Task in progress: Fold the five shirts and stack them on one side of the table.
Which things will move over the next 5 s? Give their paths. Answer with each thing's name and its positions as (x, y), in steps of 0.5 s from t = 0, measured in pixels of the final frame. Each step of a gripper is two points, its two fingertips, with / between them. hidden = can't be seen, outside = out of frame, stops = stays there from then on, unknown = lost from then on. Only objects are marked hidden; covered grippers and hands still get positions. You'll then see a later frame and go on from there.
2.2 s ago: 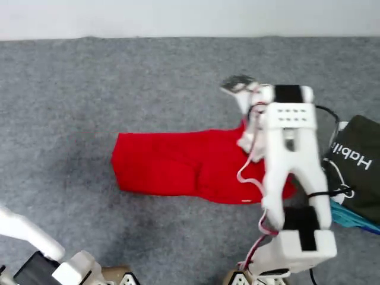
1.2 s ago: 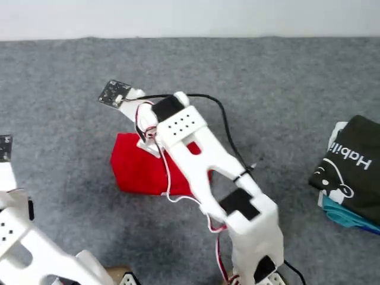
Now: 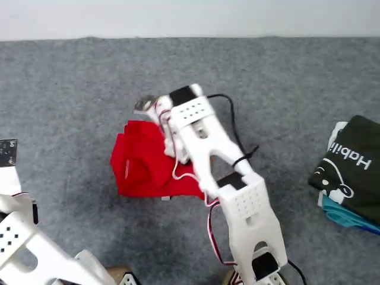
red shirt: (161, 160) (161, 161) (161, 161) (160, 162) (160, 162) (160, 162) (160, 162) (160, 161) (189, 166) (229, 146) (236, 142)
right gripper: (177, 150)/(186, 142) (147, 163)/(155, 155) (134, 164)/(141, 156) (130, 161)/(136, 152) (150, 145)/(161, 137) (165, 152)/(183, 146) (166, 165)/(191, 161) (179, 164)/(187, 163) (222, 154)/(227, 152) (260, 130)/(269, 134) (264, 123)/(278, 125)

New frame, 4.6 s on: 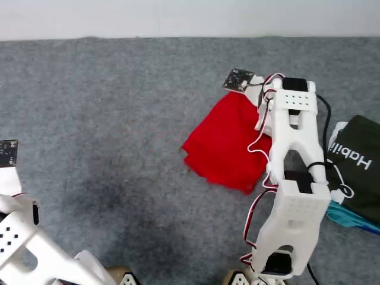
red shirt: (235, 143) (236, 142) (237, 141) (237, 141) (236, 142) (241, 149) (298, 140) (341, 144) (355, 157) (359, 164) (358, 164)
right gripper: (265, 127)/(274, 131) (264, 123)/(279, 124) (258, 121)/(278, 123) (251, 126)/(269, 130) (252, 131)/(260, 132) (255, 132)/(260, 132) (306, 118)/(312, 119) (360, 128)/(363, 131) (377, 145)/(379, 150) (376, 153)/(379, 160) (358, 162)/(368, 164)

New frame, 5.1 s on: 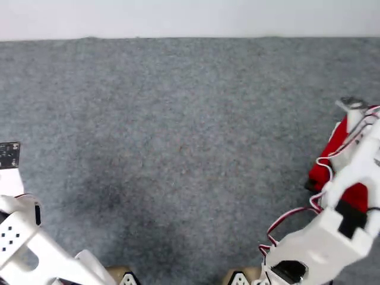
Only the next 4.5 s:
red shirt: (358, 164) (359, 165) (360, 165) (367, 162) stops
left gripper: (20, 207)/(35, 204) (21, 207)/(36, 204) (21, 207)/(36, 204) (26, 209)/(39, 207) (28, 210)/(40, 208) (57, 189)/(66, 188) (86, 177)/(94, 176) (108, 175)/(115, 173) (112, 177)/(119, 176) (112, 178)/(119, 178)
right gripper: (354, 163)/(365, 165) outside outside outside outside (368, 140)/(378, 143) (335, 144)/(342, 147) (297, 182)/(303, 184) (278, 199)/(284, 201) (272, 205)/(278, 207)

